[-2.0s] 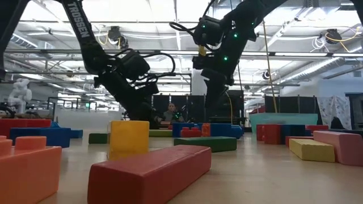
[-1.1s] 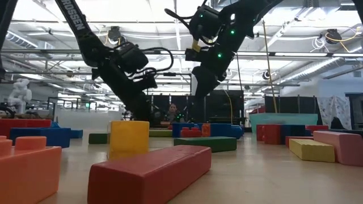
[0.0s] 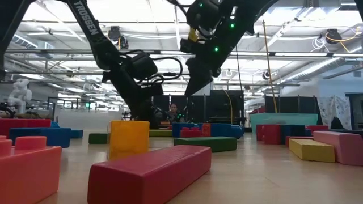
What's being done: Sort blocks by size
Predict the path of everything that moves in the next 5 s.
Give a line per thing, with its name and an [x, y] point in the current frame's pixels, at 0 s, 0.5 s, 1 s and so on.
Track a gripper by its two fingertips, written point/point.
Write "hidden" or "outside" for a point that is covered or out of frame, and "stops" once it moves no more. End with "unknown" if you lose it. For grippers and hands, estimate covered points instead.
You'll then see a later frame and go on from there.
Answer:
pink rectangular block: hidden [160, 121] [161, 114] [167, 109] [174, 104] [211, 94] [260, 87] [279, 106] [281, 112] hidden hidden
robot's left gripper: [156, 133]/[157, 134] [154, 122]/[155, 122] [157, 117]/[157, 114] [162, 109]/[163, 104] [163, 108]/[164, 99] [163, 110]/[163, 99] [156, 122]/[154, 117] [160, 121]/[158, 118] [159, 121]/[156, 119] [159, 121]/[156, 119] [157, 129]/[154, 129]
robot's right gripper: [186, 97]/[188, 96] [178, 115]/[179, 112] [171, 109]/[171, 102] [170, 108]/[169, 99] [172, 105]/[172, 103] [219, 96]/[220, 95] [266, 89]/[268, 89] [281, 108]/[283, 107] [281, 115]/[283, 115] [274, 114]/[283, 113] [262, 87]/[270, 89]

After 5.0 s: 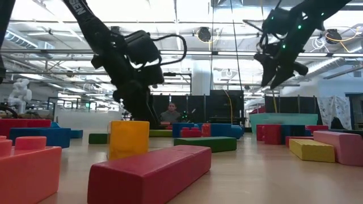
yellow-green rectangular block: [159, 133] [159, 133] [160, 133] [166, 121] [173, 110] [177, 103] [176, 103] [188, 100] [217, 91] [246, 88] [275, 104]
robot's left gripper: [157, 129]/[154, 129] [154, 139]/[152, 140] [154, 138]/[153, 139] [160, 128]/[159, 128] [171, 114]/[170, 111] [176, 108]/[174, 104] [175, 108]/[174, 104] [177, 108]/[175, 103] [179, 92]/[177, 83] [179, 92]/[176, 83] [178, 96]/[177, 90]
robot's right gripper: [262, 87]/[270, 89] [251, 78]/[258, 81] [234, 81]/[238, 83] [222, 86]/[223, 85] [199, 89]/[197, 82] [189, 103]/[186, 93] [180, 104]/[178, 97] [184, 102]/[183, 100] [211, 91]/[211, 90] [245, 82]/[246, 81] [275, 103]/[276, 103]

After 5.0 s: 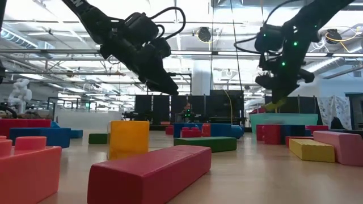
dark purple rectangular block: hidden hidden hidden hidden hidden hidden hidden hidden hidden [209, 110] [220, 101]
robot's left gripper: [178, 96]/[177, 90] [180, 92]/[180, 90] [192, 103]/[193, 102] [214, 109]/[215, 109] [216, 119]/[228, 117] [223, 126]/[239, 126] [214, 133]/[229, 134] [205, 134]/[215, 138] [206, 138]/[209, 139] [211, 114]/[213, 111] [223, 103]/[224, 98]
robot's right gripper: [275, 103]/[276, 103] [279, 106]/[282, 106] [276, 106]/[284, 105] [251, 90]/[257, 91] [244, 84]/[250, 86] [246, 85]/[251, 87] [244, 84]/[250, 85] [244, 83]/[250, 85] [245, 86]/[250, 87] [259, 97]/[259, 96] [249, 95]/[245, 90]

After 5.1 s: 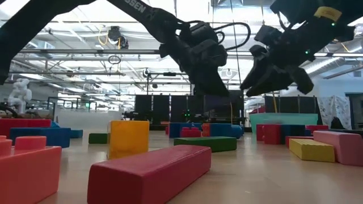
dark purple rectangular block: [222, 99] [223, 98] [235, 93] [247, 89] [278, 95] [280, 103] [282, 112] hidden hidden hidden hidden
light blue rectangular block: [69, 134] [69, 134] [69, 134] [69, 134] [69, 134] [69, 134] [69, 134] [69, 134] [69, 134] [69, 134] [68, 126]
dark green block: [99, 138] [99, 138] [99, 138] [99, 138] [99, 138] [99, 138] [99, 138] [99, 138] [89, 138] [81, 137] [81, 137]
robot's left gripper: [225, 100]/[227, 96] [227, 97]/[228, 92] [227, 100]/[230, 92] [208, 97]/[215, 90] [195, 110]/[200, 105] [194, 109]/[197, 104] [188, 99]/[190, 90] [186, 110]/[181, 101] [128, 130]/[126, 134] [104, 103]/[97, 105] [67, 129]/[52, 133]
robot's right gripper: [246, 96]/[241, 90] [234, 106]/[229, 98] [230, 101]/[229, 99] [259, 91]/[259, 90] [284, 98]/[286, 98] [282, 113]/[284, 113] [279, 114]/[286, 114] [268, 88]/[275, 91] [259, 79]/[264, 82] [253, 85]/[259, 87] [242, 88]/[247, 91]

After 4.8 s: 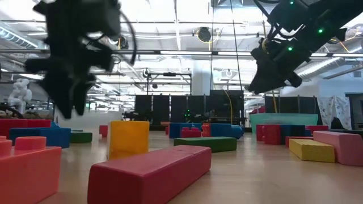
light blue rectangular block: [69, 134] [68, 125] [81, 121] [112, 101] [141, 86] [155, 90] [156, 90] [189, 94] [242, 99] [276, 106] [280, 117]
robot's left gripper: [79, 116]/[67, 120] [59, 138]/[42, 142] [54, 139]/[51, 139] [111, 108]/[109, 107] [141, 95]/[139, 93] [154, 99]/[152, 97] [155, 97]/[154, 96] [154, 102]/[150, 97] [142, 111]/[141, 110] [139, 111]/[138, 113] [133, 113]/[132, 116]
robot's right gripper: [248, 91]/[254, 93] [239, 86]/[244, 89] [235, 80]/[240, 83] [210, 71]/[212, 75] [175, 68]/[178, 75] [159, 77]/[164, 84] [163, 84]/[163, 85] [184, 91]/[185, 91] [252, 84]/[253, 83] [281, 99]/[282, 98] [286, 113]/[292, 108]

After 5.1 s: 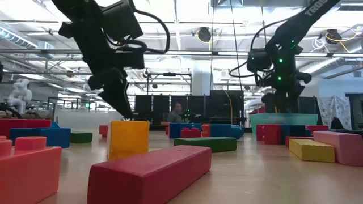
robot's left gripper: [130, 115]/[129, 118] [153, 103]/[150, 102] [209, 103]/[210, 102] [242, 100]/[245, 99] [237, 108]/[240, 108] [236, 110]/[238, 109] [235, 111]/[237, 111] [235, 111]/[237, 111] stops
robot's right gripper: [284, 113]/[291, 107] [271, 93]/[280, 88] [265, 85]/[272, 86] [322, 90]/[320, 91] [362, 121]/[348, 119] [346, 145]/[329, 136] [318, 143]/[306, 135] [291, 128]/[284, 123] [287, 134]/[279, 130] [289, 137]/[282, 134] [281, 141]/[278, 140]

